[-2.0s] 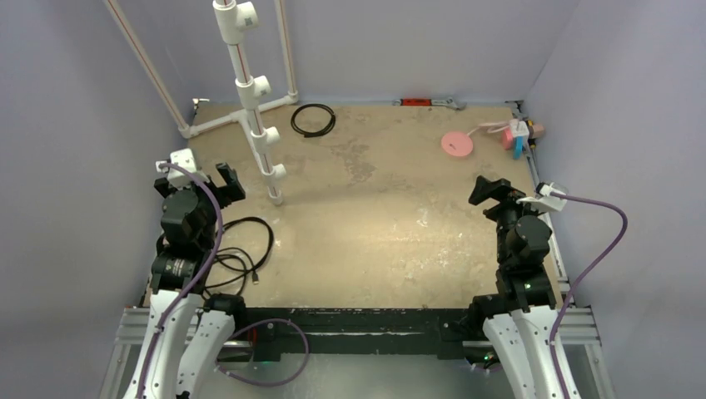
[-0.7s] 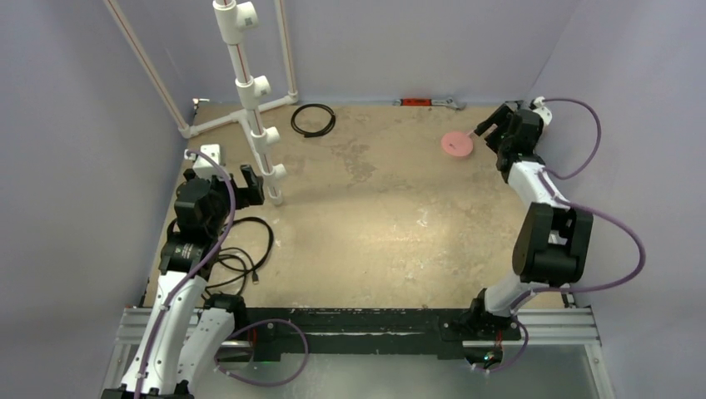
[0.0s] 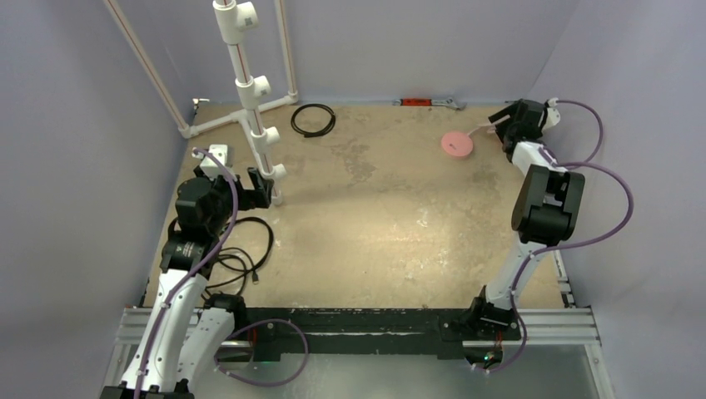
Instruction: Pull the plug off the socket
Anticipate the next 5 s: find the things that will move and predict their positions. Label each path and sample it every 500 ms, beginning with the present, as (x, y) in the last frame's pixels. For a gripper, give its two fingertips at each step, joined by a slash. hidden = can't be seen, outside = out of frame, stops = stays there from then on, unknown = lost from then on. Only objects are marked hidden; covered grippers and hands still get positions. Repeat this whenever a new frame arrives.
pink round power strip with cord: (457, 144) (457, 144) (453, 148) (442, 167) (405, 205) (388, 266) (385, 284) (383, 287) stops
white cube socket: hidden hidden hidden hidden (445, 142) (401, 192) (393, 212) (392, 214) stops
dusty pink plug: hidden hidden hidden hidden (455, 133) (407, 175) (397, 193) (393, 197) stops
robot's left gripper: (237, 178)/(272, 180) (240, 178)/(275, 181) (249, 178)/(282, 185) (281, 188)/(309, 202) (323, 211)/(343, 232) (377, 179)/(398, 203) (371, 186)/(396, 204) (363, 189)/(391, 204) (361, 192)/(388, 207) (360, 207)/(387, 220) (360, 204)/(386, 219)
robot's right gripper: (494, 117)/(506, 137) (492, 118)/(500, 134) (492, 128)/(493, 130) (483, 136)/(485, 138) (430, 159)/(432, 159) (394, 213)/(396, 213) (381, 241)/(383, 240) (384, 226)/(407, 221) (403, 213)/(427, 217) (393, 213)/(407, 214) (386, 220)/(403, 221)

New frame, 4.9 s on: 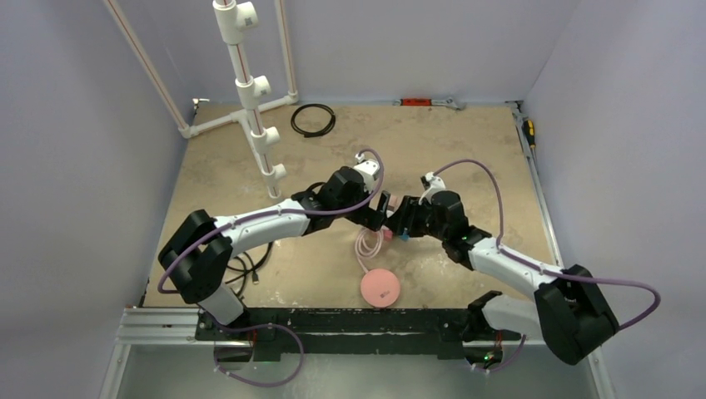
white cube socket: (389, 216) (389, 216) hidden hidden hidden hidden hidden (367, 223) stops
blue plug: (400, 231) (400, 231) (400, 231) (400, 231) (400, 231) (400, 231) (396, 231) (387, 231) stops
dusty pink plug: (392, 201) (392, 201) hidden hidden hidden hidden hidden (371, 205) (371, 205) (371, 205) hidden
robot's left gripper: (359, 205)/(386, 219) (368, 203)/(393, 218) (372, 199)/(399, 216) (376, 203)/(396, 216) (377, 203)/(396, 215) (375, 203)/(396, 217) (378, 206)/(394, 216) (374, 201)/(380, 206) (367, 193)/(376, 200) (356, 204)/(380, 216) (355, 206)/(379, 216)
robot's right gripper: (384, 221)/(398, 221) (416, 200)/(438, 207) (419, 200)/(441, 207) (420, 200)/(442, 206) (420, 200)/(443, 206) (420, 200)/(443, 206) (421, 200)/(443, 207) (413, 199)/(434, 198) (407, 208)/(426, 203) (404, 212)/(424, 211) (404, 212)/(424, 212)

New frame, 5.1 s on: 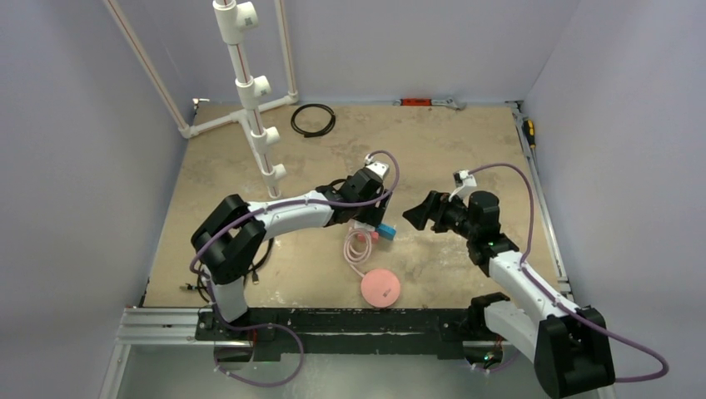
white cube socket: (367, 223) (364, 222) (363, 228) (368, 234) (372, 238) (375, 239) (377, 239) (381, 237) (397, 225) stops
blue plug: (385, 231) (382, 234) (378, 242) (378, 250) (378, 255) (378, 258) (380, 258) (385, 256) (403, 244) stops
robot's left gripper: (356, 207)/(379, 217) (367, 209)/(377, 213) (370, 213)/(377, 217) (378, 222)/(384, 228) (382, 224)/(388, 230) (386, 227)/(391, 234) (385, 228)/(390, 235) (377, 212)/(396, 235) (367, 223)/(387, 245) (366, 236)/(379, 247) (373, 241)/(375, 243)
robot's right gripper: (404, 212)/(424, 212) (405, 214)/(425, 214) (405, 214)/(425, 214) (397, 219)/(413, 216) (390, 222)/(400, 222) (389, 224)/(398, 225) (389, 225)/(393, 225) (391, 218)/(397, 218) (404, 207)/(413, 206) (407, 210)/(416, 208) (405, 214)/(415, 212)

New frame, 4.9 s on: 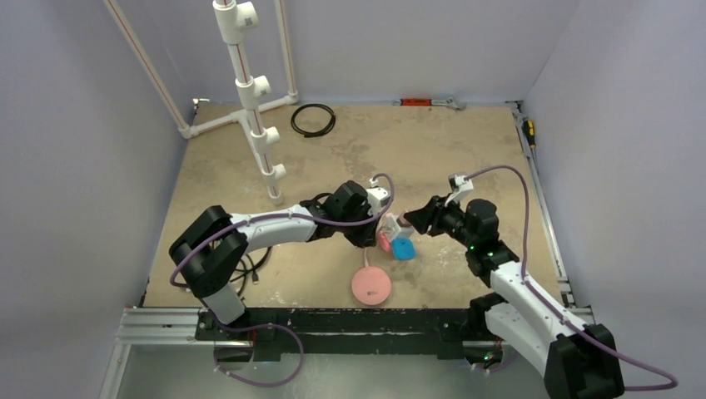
robot's left gripper: (373, 241)/(375, 243) (372, 240)/(374, 242) (371, 239)/(373, 241) (372, 238)/(374, 240) (371, 235)/(373, 238) (365, 228)/(367, 230) (362, 225)/(364, 227) (363, 226)/(366, 229) (361, 226)/(364, 228) (360, 226)/(363, 229) (362, 231)/(364, 234)

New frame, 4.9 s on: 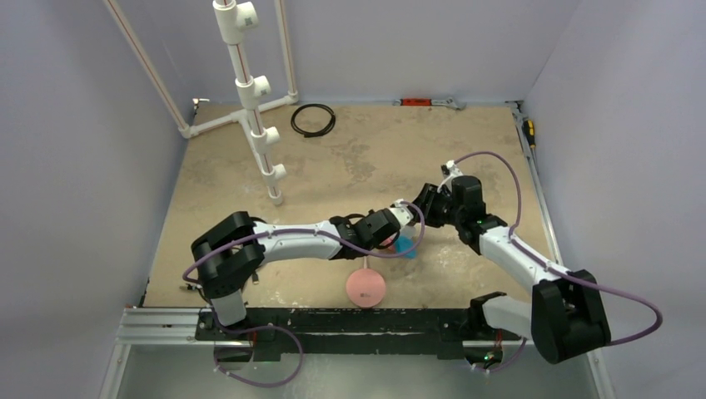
pink round power strip with cord: (365, 288) (364, 283) (365, 279) (366, 274) (360, 281) (355, 287) stops
white cube socket: (405, 228) (404, 228) (408, 225) (415, 219) (407, 223) (397, 229) (394, 230) (390, 231) hidden hidden hidden
blue plug: (405, 247) (408, 250) (411, 247) (419, 240) (410, 244) (400, 249) (396, 250) (393, 251) (392, 253) (392, 257) (396, 258)
robot's left gripper: (363, 232)/(365, 234) (361, 220)/(363, 222) (365, 239)/(367, 242) (359, 229)/(367, 242) (370, 211)/(389, 241) (375, 217)/(394, 244) (384, 216)/(398, 237) (383, 216)/(396, 238) (387, 215)/(399, 234) (389, 222)/(398, 240) (392, 221)/(402, 239)
robot's right gripper: (403, 211)/(413, 213) (412, 212)/(422, 213) (409, 215)/(420, 217) (413, 207)/(423, 209) (412, 212)/(422, 213) (397, 213)/(407, 214) (393, 213)/(401, 214) (391, 214)/(399, 214) (389, 214)/(396, 215) (389, 219)/(398, 220) (396, 220)/(405, 221)

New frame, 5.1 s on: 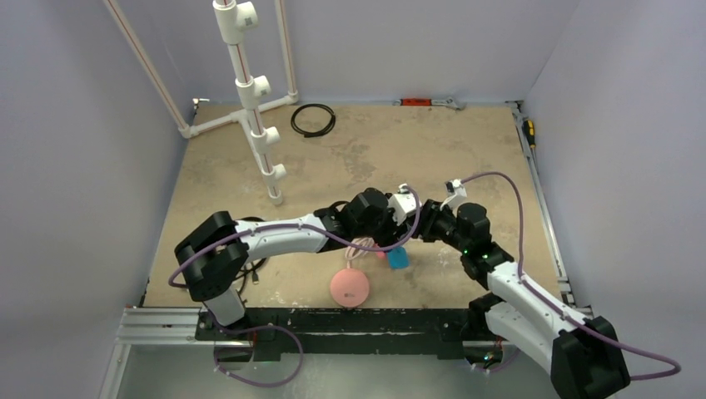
pink round power strip with cord: (350, 288) (340, 290) (340, 286) (341, 280) (341, 276) (341, 274) (339, 270) (339, 276) stops
white cube socket: hidden hidden (373, 220) (373, 209) (371, 203) (367, 199) (356, 191) (356, 199) stops
blue plug: (397, 258) (384, 256) (380, 240) (381, 230) (379, 224) (376, 219) (368, 210) (368, 218) stops
dusty pink plug: hidden (413, 217) (454, 204) (492, 216) (501, 220) (503, 219) (503, 219) hidden (503, 219) stops
robot's left gripper: (392, 221)/(403, 238) (380, 223)/(391, 239) (371, 209)/(384, 224) (364, 194)/(379, 207) (361, 192)/(377, 204) (355, 187)/(372, 199) (345, 181)/(363, 190) (348, 193)/(364, 201) stops
robot's right gripper: (397, 220)/(406, 221) (403, 210)/(412, 212) (450, 195)/(460, 202) (498, 212)/(504, 223) (501, 212)/(508, 227) (509, 203)/(523, 226) (457, 187)/(479, 197) (406, 209)/(423, 204) (373, 229)/(390, 223) (365, 230)/(383, 225) (360, 224)/(378, 220)

